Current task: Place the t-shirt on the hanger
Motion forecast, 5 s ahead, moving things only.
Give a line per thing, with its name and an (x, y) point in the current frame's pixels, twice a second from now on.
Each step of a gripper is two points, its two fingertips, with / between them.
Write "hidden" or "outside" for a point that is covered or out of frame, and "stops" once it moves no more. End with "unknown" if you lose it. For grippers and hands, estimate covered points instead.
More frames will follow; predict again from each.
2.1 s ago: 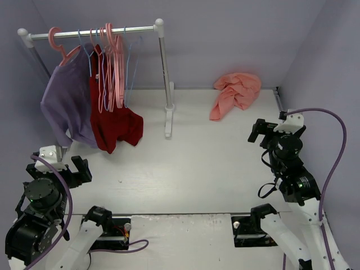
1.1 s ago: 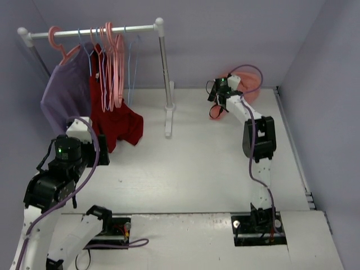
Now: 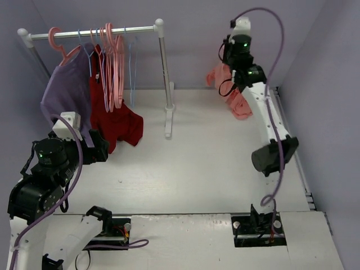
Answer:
pink t-shirt: (233, 87) (208, 110) (163, 135) (168, 151) (183, 167) (183, 167) (183, 167) (183, 167) (183, 168) stops
robot's left gripper: (85, 142)/(109, 141) (84, 138)/(108, 137) (78, 138)/(102, 137) (84, 141)/(107, 141) (101, 155)/(121, 153) (101, 159)/(121, 153) (99, 164)/(119, 157) (100, 164)/(120, 158) (107, 158)/(128, 153) (121, 159)/(138, 155) (127, 158)/(144, 156)
robot's right gripper: (227, 52)/(229, 52) (228, 24)/(231, 23) (134, 73)/(135, 72) (191, 105)/(193, 103) (220, 145)/(242, 144) (156, 159)/(165, 151) (142, 162)/(151, 154) (148, 159)/(149, 158) (162, 159)/(163, 157) (176, 179)/(177, 178) (179, 194)/(180, 192)

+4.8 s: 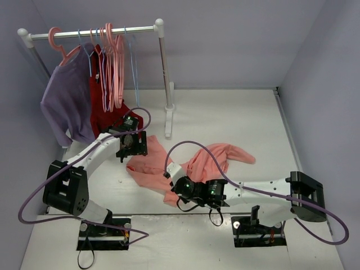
pink t-shirt: (183, 170) (183, 171) (183, 171) (184, 171) (177, 160) (163, 139) (165, 138) (171, 145) (174, 154) (174, 157) (174, 157)
robot's left gripper: (127, 156)/(144, 154) (129, 157)/(144, 157) (123, 168)/(137, 166) (132, 172)/(134, 171) (124, 111)/(125, 111) (96, 67)/(97, 66) (118, 56)/(119, 56) (135, 103)/(136, 102) (148, 163)/(149, 163) (131, 154)/(147, 152) (119, 91)/(138, 89)
robot's right gripper: (178, 191)/(179, 190) (180, 193)/(181, 192) (181, 192)/(182, 191) (180, 193)/(181, 192) (176, 159)/(178, 158) (204, 97)/(206, 95) (213, 65)/(216, 64) (212, 107)/(214, 106) (207, 163)/(210, 161) (200, 160)/(212, 155) (193, 146)/(206, 141)

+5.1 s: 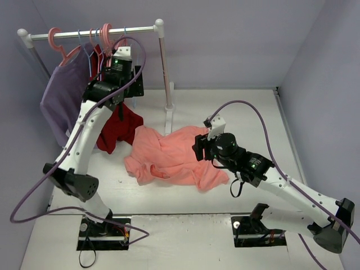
pink t-shirt: (174, 157) (174, 157) (174, 157) (174, 157) (174, 157) (174, 157) (174, 157) (174, 157) (174, 151) (175, 147) (176, 144)
light blue wire hanger: (133, 70) (133, 70) (133, 70) (134, 69) (134, 63) (129, 81) (134, 110) (138, 123) (140, 126) (141, 128) (145, 132)
robot's left gripper: (121, 90)/(139, 89) (125, 93)/(140, 93) (129, 93)/(137, 93) (134, 93)/(136, 93) (133, 86)/(135, 86) (122, 102)/(123, 102) (120, 136)/(121, 136) (126, 151)/(127, 152) (128, 150)/(129, 150) (129, 152)/(130, 153) (129, 155)/(130, 156)
robot's right gripper: (193, 146)/(206, 141) (196, 148)/(208, 143) (196, 149)/(209, 143) (197, 148)/(209, 143) (197, 148)/(209, 143) (194, 150)/(207, 145) (192, 155)/(203, 153) (194, 165)/(202, 165) (195, 137)/(201, 136) (191, 130)/(199, 129) (191, 148)/(199, 146)

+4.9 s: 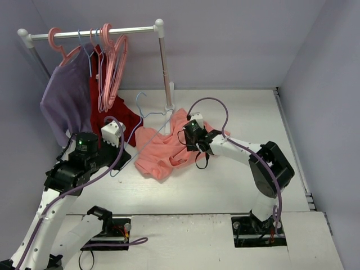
pink t-shirt: (175, 144) (178, 144) (180, 143) (182, 142) (183, 142) (184, 142) (187, 141) (192, 142) (197, 143) (205, 137) (208, 134)
light blue wire hanger: (142, 130) (152, 136) (162, 142) (172, 146) (175, 147) (181, 141) (188, 131) (193, 126) (197, 122) (203, 111) (206, 112)
robot's left gripper: (129, 155)/(130, 155) (131, 156)/(132, 156) (145, 165)/(146, 165) (153, 167)/(154, 168) (154, 167)/(155, 168) (163, 163)/(163, 163) (174, 150)/(175, 151) (182, 146)/(182, 147) (185, 148)/(185, 148) (191, 131)/(192, 131) (194, 133)/(195, 134)
robot's right gripper: (191, 146)/(199, 145) (198, 154)/(202, 153) (208, 143)/(209, 143) (210, 140)/(211, 140) (209, 139)/(211, 139) (207, 132)/(208, 132) (207, 116)/(208, 116) (218, 106)/(219, 105) (214, 109)/(216, 108) (204, 102)/(205, 101) (198, 114)/(205, 108)

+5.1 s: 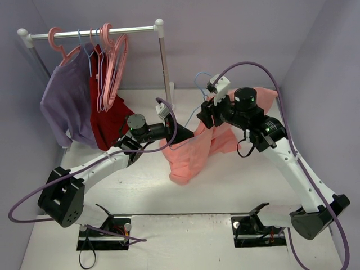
pink t-shirt: (208, 134) (206, 133) (206, 134) (205, 135) (205, 141) (205, 141) (206, 141) (206, 142) stops
light blue wire hanger: (206, 113) (201, 113) (200, 115) (198, 116) (197, 114) (200, 109) (201, 109) (199, 112) (199, 113) (201, 114) (203, 116)
robot's left gripper: (194, 133)/(194, 134) (188, 132)/(189, 133) (185, 134)/(185, 135) (185, 136)/(185, 137) (177, 122)/(178, 124) (143, 96)/(155, 98) (161, 128)/(172, 121) (179, 138)/(188, 128) (187, 144)/(195, 134) (192, 146)/(194, 143) (191, 144)/(192, 143)
robot's right gripper: (198, 115)/(206, 107) (212, 107)/(226, 95) (213, 102)/(226, 87) (208, 103)/(215, 92) (213, 104)/(214, 101) (217, 103)/(219, 101) (218, 102)/(220, 100) (217, 107)/(218, 105) (217, 108)/(218, 106) (219, 108)/(220, 106) (220, 111)/(222, 109)

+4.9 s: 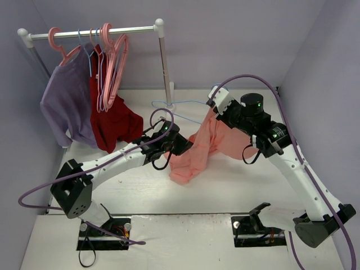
pink t-shirt: (208, 145) (203, 144) (195, 141) (191, 140) (190, 140) (187, 135) (182, 124) (179, 133) (185, 134) (187, 136) (186, 137)
light blue wire hanger: (203, 115) (204, 119) (201, 121) (198, 122) (197, 123) (192, 113) (185, 93) (179, 107) (188, 108) stops
robot's left gripper: (192, 145)/(193, 144) (166, 130)/(167, 129) (151, 106)/(152, 106) (144, 107)/(146, 106) (145, 104)/(147, 103) (149, 99)/(150, 99) (142, 70)/(144, 70) (163, 89)/(164, 89) (162, 93)/(164, 93) (136, 90)/(143, 96) (143, 96)/(148, 102)
robot's right gripper: (220, 110)/(221, 108) (223, 114)/(224, 112) (218, 119)/(220, 117) (214, 121)/(215, 119) (214, 124)/(216, 122) (209, 119)/(210, 117) (198, 86)/(199, 84) (190, 106)/(191, 104) (200, 105)/(201, 104) (198, 109)/(199, 107) (197, 110)/(198, 108)

